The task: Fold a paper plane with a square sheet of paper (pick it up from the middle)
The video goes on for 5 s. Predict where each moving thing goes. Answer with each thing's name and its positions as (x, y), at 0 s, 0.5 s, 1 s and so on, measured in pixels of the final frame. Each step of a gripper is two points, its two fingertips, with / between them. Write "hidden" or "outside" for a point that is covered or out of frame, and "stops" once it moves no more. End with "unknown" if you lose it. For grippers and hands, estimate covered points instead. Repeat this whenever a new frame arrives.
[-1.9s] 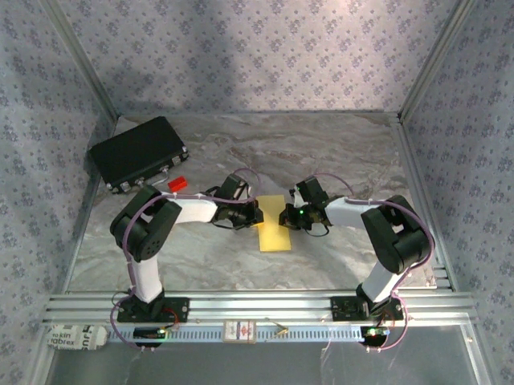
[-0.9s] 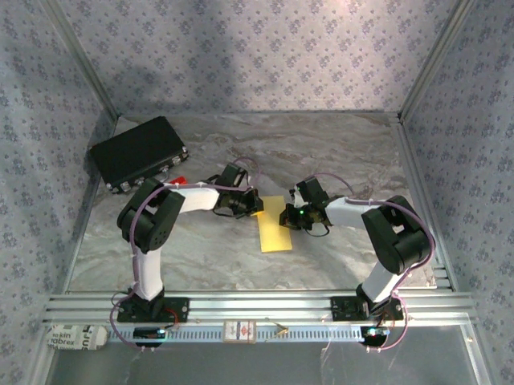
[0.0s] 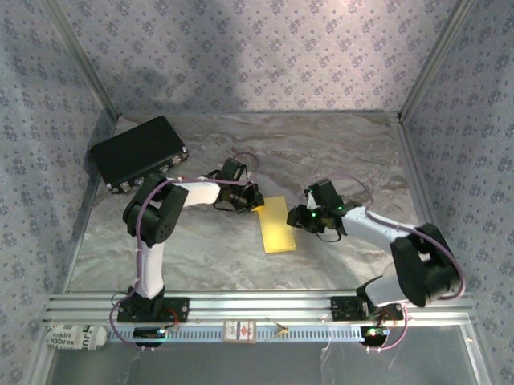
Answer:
robot's left gripper: (263, 206)/(264, 206) (264, 206)/(264, 206) (264, 205)/(264, 205) (268, 204)/(268, 203) (268, 203)/(270, 202) (263, 185)/(271, 182) (262, 210)/(270, 209) (276, 233)/(287, 244) (276, 228)/(288, 246) (281, 223)/(291, 240) (284, 227)/(288, 234)
robot's right gripper: (289, 221)/(297, 224) (289, 236)/(299, 241) (285, 235)/(293, 240) (284, 225)/(291, 230) (287, 224)/(289, 226) (288, 219)/(288, 220) stops

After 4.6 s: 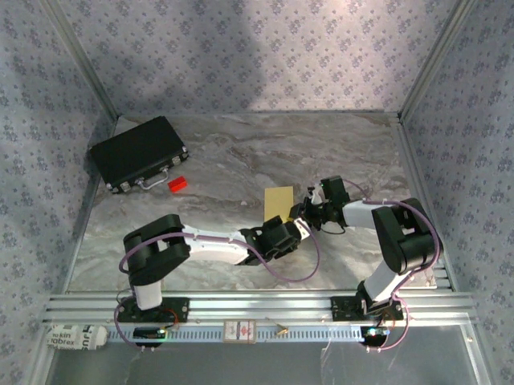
robot's left gripper: (281, 223)/(290, 239) (284, 228)/(287, 233) (287, 232)/(287, 233) (290, 235)/(290, 235) (288, 234)/(288, 234) (282, 233)/(282, 233) stops
robot's right gripper: (287, 217)/(288, 218) (288, 217)/(289, 218) (296, 212)/(299, 216) (309, 217)/(313, 221) (305, 220)/(308, 222) (299, 238)/(299, 238) (292, 240)/(292, 241) (293, 238)/(294, 238) (294, 237)/(294, 237) (293, 236)/(293, 236) (288, 236)/(288, 236)

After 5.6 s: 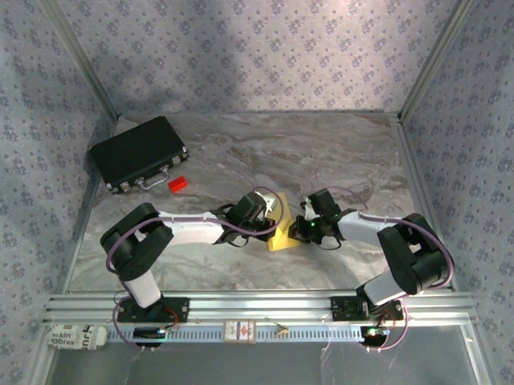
robot's right gripper: (289, 236)/(289, 236) (289, 236)/(290, 236) (290, 236)/(290, 236) (290, 236)/(290, 236) (290, 234)/(290, 234) (290, 237)/(290, 237) (291, 238)/(291, 238) (291, 238)/(291, 238) (291, 238)/(291, 238) (292, 237)/(292, 237) (284, 224)/(284, 224)

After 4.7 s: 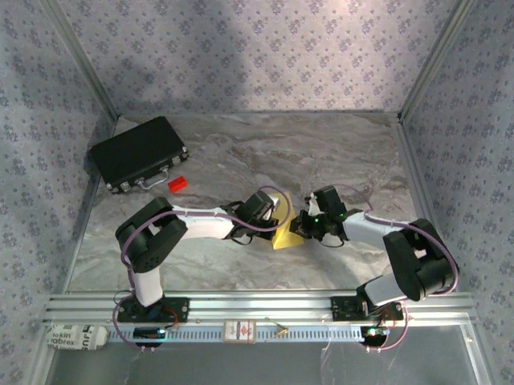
robot's left gripper: (274, 229)/(274, 229) (274, 229)/(274, 229) (274, 229)/(274, 229) (274, 229)/(274, 229) (274, 229)/(274, 229) (274, 229)/(274, 229) (273, 229)/(273, 229) (273, 229)/(273, 229) (269, 226)/(276, 228) (276, 224)/(278, 224) (287, 235)/(288, 235)
robot's right gripper: (289, 230)/(290, 230) (281, 224)/(281, 224) (283, 229)/(283, 229) (287, 218)/(287, 219) (290, 220)/(291, 220) (293, 216)/(293, 216) (291, 213)/(291, 213) (285, 223)/(285, 223) stops

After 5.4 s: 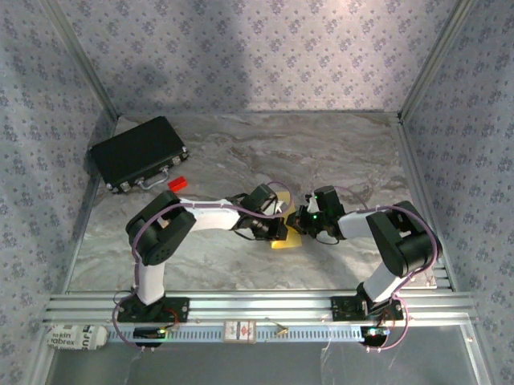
robot's left gripper: (285, 239)/(286, 239) (281, 242)/(283, 242) (276, 246)/(277, 246) (269, 247)/(269, 247) (281, 238)/(281, 238) (280, 239)/(281, 239) (281, 238)/(281, 238) (281, 238)/(281, 238) (281, 238)/(281, 238) (278, 240)/(278, 240) (278, 243)/(278, 243)
robot's right gripper: (286, 224)/(286, 224) (286, 224)/(286, 224) (286, 224)/(286, 224) (287, 224)/(287, 224) (287, 224)/(287, 224) (284, 221)/(284, 222) (285, 225)/(285, 225) (296, 213)/(296, 213) (286, 214)/(286, 214) (289, 223)/(289, 223) (288, 223)/(288, 223)

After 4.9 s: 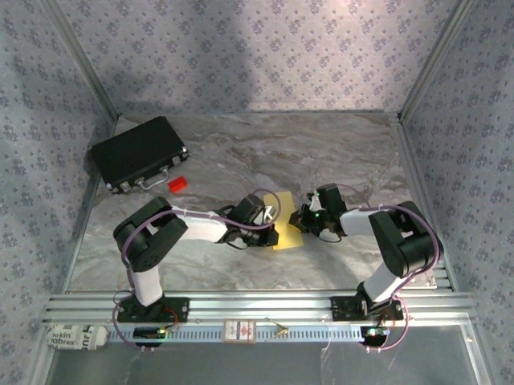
robot's left gripper: (278, 243)/(278, 243) (278, 243)/(278, 243) (278, 243)/(278, 243) (278, 243)/(278, 243) (274, 244)/(274, 244) (283, 233)/(285, 232) (283, 238)/(285, 238) (275, 246)/(276, 246) (277, 223)/(278, 223) (274, 230)/(274, 230) (275, 230)/(275, 230)
robot's right gripper: (288, 223)/(289, 223) (280, 234)/(280, 234) (285, 230)/(285, 230) (292, 218)/(292, 218) (290, 221)/(290, 221) (290, 221)/(290, 221) (290, 221)/(290, 221) (290, 221)/(290, 221) (295, 211)/(297, 213) (293, 232)/(298, 235) (293, 237)/(300, 241)

